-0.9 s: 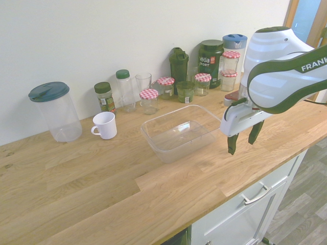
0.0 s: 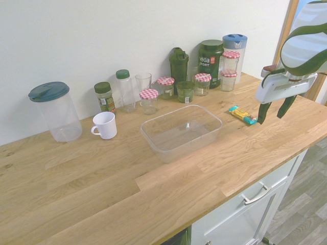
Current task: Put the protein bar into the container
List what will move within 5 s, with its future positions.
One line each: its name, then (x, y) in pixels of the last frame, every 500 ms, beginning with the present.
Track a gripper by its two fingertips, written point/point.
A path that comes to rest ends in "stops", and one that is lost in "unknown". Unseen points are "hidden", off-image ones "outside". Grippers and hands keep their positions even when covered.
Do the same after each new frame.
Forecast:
yellow and teal protein bar: (243, 115) (243, 115) (243, 115) (243, 115) (243, 115) (243, 115) (243, 115) (243, 115) (243, 115) (241, 99) (222, 99)
robot gripper: (260, 124)/(279, 118) (259, 124)/(276, 117) (258, 124)/(273, 117) (254, 122)/(269, 116) (249, 120)/(263, 113) (243, 121)/(258, 114) (240, 119)/(253, 113) (237, 118)/(247, 112) (237, 116)/(245, 111) (236, 102)/(244, 96) (215, 101)/(223, 94)

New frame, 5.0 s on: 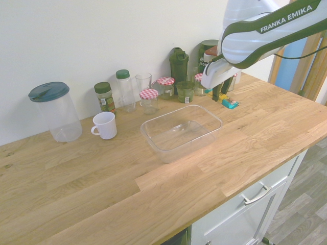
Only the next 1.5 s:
yellow and teal protein bar: (222, 99) (207, 108) (201, 116) (200, 120)
robot gripper: (215, 101)/(223, 94) (201, 111)/(209, 104) (195, 119)/(203, 112) (194, 123)/(202, 115)

